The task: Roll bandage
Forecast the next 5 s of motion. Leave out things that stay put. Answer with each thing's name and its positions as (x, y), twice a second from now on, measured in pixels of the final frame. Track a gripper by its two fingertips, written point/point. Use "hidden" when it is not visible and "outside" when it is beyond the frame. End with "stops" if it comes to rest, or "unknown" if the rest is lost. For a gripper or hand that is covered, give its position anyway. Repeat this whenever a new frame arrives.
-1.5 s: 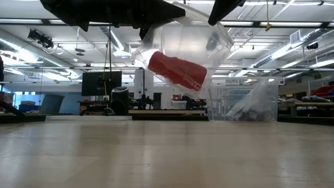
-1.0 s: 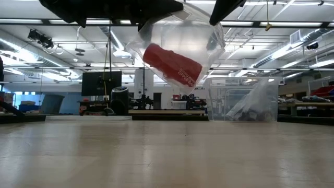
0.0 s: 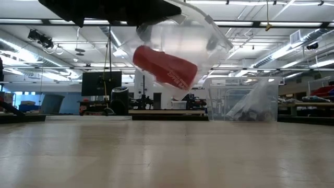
clear zipper bag: (176, 48) (176, 44) (175, 40) (195, 44) (194, 45) (194, 48) (194, 51) (194, 53) (192, 51) (191, 49) (191, 46)
red bandage roll: (165, 67) (169, 64) (173, 61) (189, 72) (190, 69) (189, 73) (187, 77) (186, 80) (183, 76) (180, 73) (182, 70)
robot's left gripper: (180, 11)/(180, 11) (180, 2)/(180, 2) outside (183, 4)/outside outside (184, 3)/(184, 3) (183, 4)/(183, 4) (184, 2)/(184, 2) (182, 1)/(182, 1) outside outside
robot's right gripper: outside (192, 3)/(193, 9) (201, 7)/(201, 7) (204, 9)/(204, 9) (204, 10)/(204, 10) (206, 7)/(205, 10) (228, 12)/(225, 20) (221, 19)/(220, 23) (225, 24)/(225, 25) (235, 28)/(235, 29) (242, 29)/(241, 30)

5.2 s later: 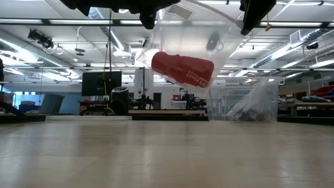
clear zipper bag: (192, 45) (197, 44) (203, 42) (209, 41) (218, 44) (226, 53) (228, 77) (230, 93) (229, 101) stops
red bandage roll: (183, 69) (189, 69) (195, 68) (201, 67) (213, 64) (223, 67) (225, 88) (228, 102) (225, 111) stops
robot's left gripper: outside outside outside (168, 23)/(169, 22) (151, 34)/(154, 33) (148, 36)/(150, 34) (148, 37)/(150, 36) (148, 38)/(150, 36) (148, 37)/(150, 36) (148, 37)/(150, 36) (140, 32)/(141, 30)
robot's right gripper: (246, 30)/(244, 34) (227, 6)/(224, 20) (201, 10)/(201, 10) (214, 9)/(214, 9) (214, 13)/(214, 13) (224, 31)/(224, 31) (233, 63)/(233, 63) (229, 71)/(229, 71) (233, 84)/(233, 84) (234, 83)/(237, 84) (223, 68)/(225, 69)

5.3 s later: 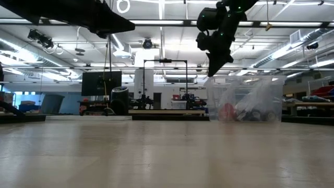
clear zipper bag: (229, 103) (230, 103) (208, 101) (199, 100) stops
red bandage roll: (228, 112) (229, 113) (207, 112) (197, 112) stops
clear plastic bin: (245, 99) (247, 99) (227, 98) (218, 97) stops
clear lid with black handle: (89, 118) (89, 118) (89, 118) (89, 118) (89, 118) (89, 118) (89, 118) (89, 118) (88, 118) (92, 102) (125, 67)
clear bag of dark rolls: (257, 103) (259, 103) (239, 102) (230, 101) stops
robot's left gripper: (135, 27)/(135, 26) (131, 24)/(131, 23) (125, 18)/(124, 17) (105, 35)/(105, 35) (101, 65)/(101, 65) (96, 86)/(96, 86) (105, 99)/(105, 99) (98, 109)/(96, 110) (99, 113)/(98, 114) (99, 102)/(98, 102) (130, 59)/(130, 59)
robot's right gripper: (210, 77)/(210, 77) (216, 72)/(216, 72) (193, 73)/(193, 73) (176, 46)/(176, 46) (197, 29)/(197, 29) (213, 11)/(213, 11) (219, 25)/(219, 25) (220, 23)/(220, 23) (220, 23)/(220, 23) (220, 24)/(220, 24) (237, 21)/(237, 21)

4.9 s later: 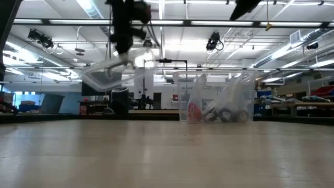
clear zipper bag: (196, 100) (196, 100) (183, 99) (177, 99) (177, 99) (181, 99) (188, 99) (188, 99) (182, 100) (175, 100) (174, 99)
red bandage roll: (194, 112) (194, 112) (180, 112) (175, 112) (175, 112) (178, 112) (186, 112) (186, 112) (180, 112) (173, 112) (172, 112)
clear plastic bin: (216, 97) (216, 97) (202, 97) (196, 97) (196, 97) (199, 97) (208, 97) (208, 97) (201, 97) (193, 97) (192, 97)
clear lid with black handle: (119, 69) (147, 57) (151, 56) (161, 56) (169, 53) (177, 58) (185, 58) (187, 60) (187, 66) (188, 72) (191, 69)
clear bag of dark rolls: (228, 101) (228, 101) (214, 102) (209, 102) (209, 102) (213, 102) (221, 102) (221, 102) (213, 102) (205, 102) (205, 102)
robot's left gripper: (124, 67)/(124, 67) (147, 48)/(147, 48) (146, 46)/(146, 46) (154, 47)/(154, 47) (167, 45)/(166, 45) (176, 57)/(176, 57) (187, 50)/(187, 50) (187, 49)/(187, 49) (188, 68)/(188, 68) (195, 69)/(195, 69) (199, 67)/(199, 67)
robot's right gripper: (230, 20)/(230, 20) (262, 53)/(262, 53) (235, 75)/(235, 75) (227, 58)/(227, 58) (215, 15)/(216, 17) (211, 12)/(212, 16) (246, 44)/(247, 45) (243, 83)/(243, 83) (237, 79)/(237, 79) (232, 82)/(232, 82) (234, 79)/(235, 80)

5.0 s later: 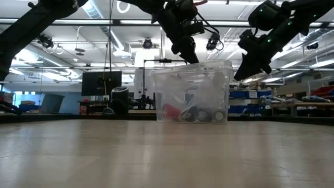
red bandage roll: (172, 112) (176, 112) (178, 112) (179, 112) (179, 112) (178, 112) (175, 112) (173, 112) (169, 112) stops
clear plastic bin: (192, 97) (198, 96) (201, 96) (202, 96) (202, 96) (201, 96) (200, 96) (198, 96) (194, 96) stops
clear lid with black handle: (191, 69) (196, 66) (200, 67) (202, 69) (202, 69) (202, 68) (200, 68) (198, 68) (194, 67) stops
clear bag of dark rolls: (205, 102) (211, 101) (215, 101) (215, 101) (215, 101) (215, 101) (213, 101) (211, 101) (208, 101) stops
robot's left gripper: (199, 67)/(199, 67) (204, 64)/(204, 64) (207, 62)/(207, 63) (206, 51)/(207, 51) (197, 68)/(197, 66) (196, 74)/(196, 74) (189, 73)/(189, 73) (180, 73)/(180, 73) (178, 70)/(178, 70) (180, 17)/(180, 17) (177, 9)/(177, 9)
robot's right gripper: (234, 79)/(235, 80) (234, 49)/(236, 54) (229, 69)/(230, 69) (234, 72)/(234, 72) (234, 73)/(234, 73) (233, 73)/(233, 73) (232, 73)/(232, 73) (228, 72)/(228, 72) (222, 67)/(222, 67) (226, 48)/(226, 48) (241, 41)/(241, 41)

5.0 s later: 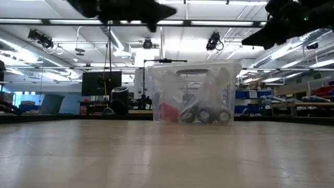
clear zipper bag: (171, 99) (165, 99) (160, 99) (157, 99) stops
red bandage roll: (169, 112) (164, 112) (159, 112) (156, 112) stops
clear plastic bin: (194, 96) (188, 96) (182, 96) (179, 96) stops
clear lid with black handle: (194, 67) (188, 68) (182, 68) (179, 68) stops
clear bag of dark rolls: (208, 101) (202, 101) (196, 101) (193, 101) stops
robot's left gripper: (177, 9)/(177, 9) (125, 24)/(125, 24) (114, 33)/(114, 33) (99, 35)/(99, 35) (95, 55)/(95, 55) (86, 50)/(86, 50) (87, 51)/(87, 51) (87, 46)/(87, 46) stops
robot's right gripper: (241, 41)/(241, 41) (252, 71)/(252, 71) (227, 79)/(227, 79) (236, 53)/(236, 53) (257, 54)/(257, 54) (267, 59)/(267, 59) (264, 53)/(263, 53) stops

